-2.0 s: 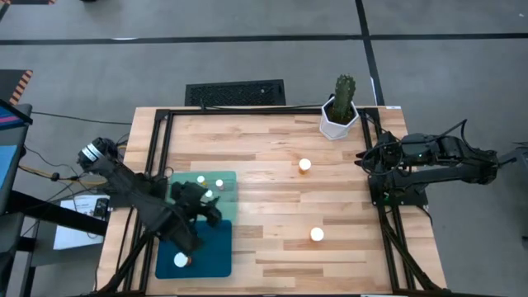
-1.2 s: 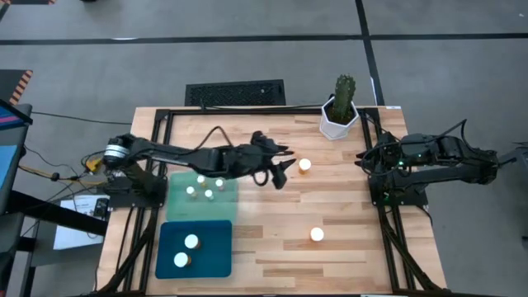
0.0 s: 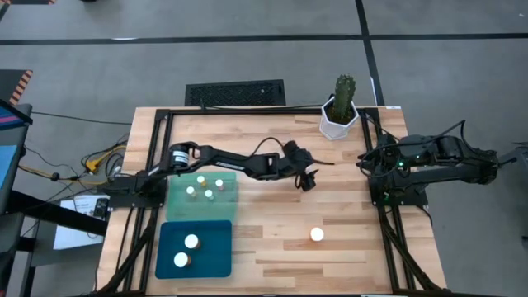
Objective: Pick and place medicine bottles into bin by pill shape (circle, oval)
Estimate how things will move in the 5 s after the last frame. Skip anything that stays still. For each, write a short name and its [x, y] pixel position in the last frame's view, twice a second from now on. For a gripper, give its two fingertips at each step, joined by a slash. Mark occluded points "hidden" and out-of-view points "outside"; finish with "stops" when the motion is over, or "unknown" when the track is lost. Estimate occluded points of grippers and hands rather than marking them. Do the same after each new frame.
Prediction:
amber pill bottle with white cap: hidden hidden [304, 166] [305, 170] [313, 188] [279, 202] [246, 217] [212, 231] [216, 230] stops
robot's left gripper: [310, 154]/[317, 168] [303, 157]/[310, 170] [302, 157]/[308, 167] [303, 159]/[308, 168] [312, 178]/[317, 189] [276, 203]/[283, 215] [226, 226]/[236, 236] [208, 225]/[218, 232] [214, 226]/[224, 233] [213, 225]/[223, 231] [209, 226]/[223, 234]

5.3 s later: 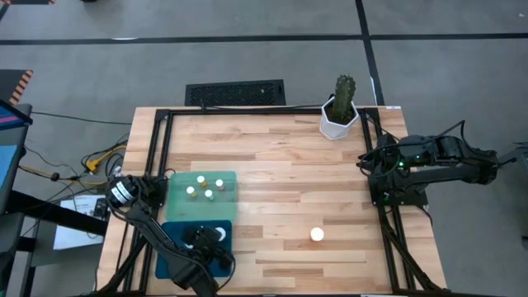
robot's left gripper: [212, 230]/[228, 240] [220, 223]/[236, 235] [294, 190]/[304, 209] [317, 199]/[321, 218] [328, 221]/[330, 240] [322, 224]/[323, 243] [317, 222]/[318, 241] [316, 223]/[317, 241] [316, 226]/[316, 239] [318, 227]/[319, 238] [321, 220]/[323, 230]

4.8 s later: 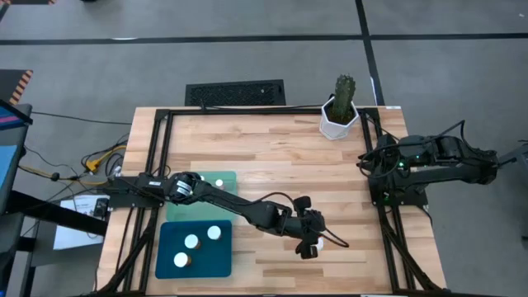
amber pill bottle with white cap: [317, 241] [317, 242] [316, 243] [316, 244] [315, 245] [317, 245] [318, 244] [281, 254] [243, 264] [227, 267] [214, 251]
robot's left gripper: [321, 223]/[323, 234] [319, 223]/[322, 237] [323, 224]/[326, 245] [321, 229]/[324, 250] [318, 234]/[320, 252] [317, 235]/[319, 249] [319, 235]/[322, 248] [306, 231]/[311, 244] [241, 249]/[251, 259] [222, 261]/[232, 270] [216, 253]/[227, 262]

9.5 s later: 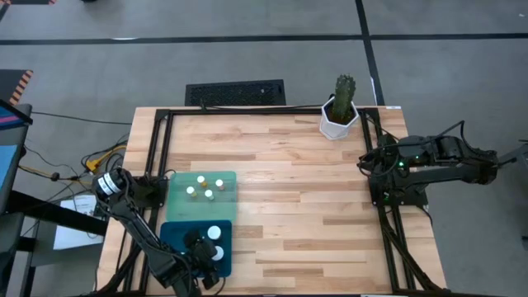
robot's left gripper: [216, 245]/[223, 260] [215, 249]/[223, 264] [208, 246]/[217, 261] [215, 245]/[224, 261] [226, 216]/[232, 236] [192, 164]/[202, 181] [179, 164]/[180, 176] [179, 178]/[175, 187] [165, 213]/[146, 226] [169, 226]/[151, 238] [179, 224]/[164, 238]
robot's right gripper: [357, 165]/[360, 159] [357, 165]/[360, 159] [357, 165]/[360, 159] [358, 166]/[360, 160] [354, 168]/[354, 161] [353, 166]/[353, 158] [354, 158]/[352, 149] [350, 158]/[348, 149] [348, 163]/[345, 155] [340, 171]/[338, 164] [333, 180]/[331, 173]

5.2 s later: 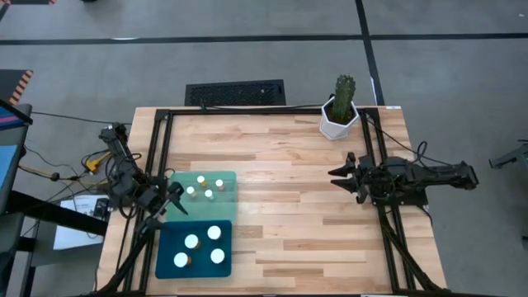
robot's left gripper: [187, 217]/[175, 232] [189, 214]/[178, 230] [189, 217]/[179, 233] [177, 229]/[162, 243] [171, 241]/[153, 251] stops

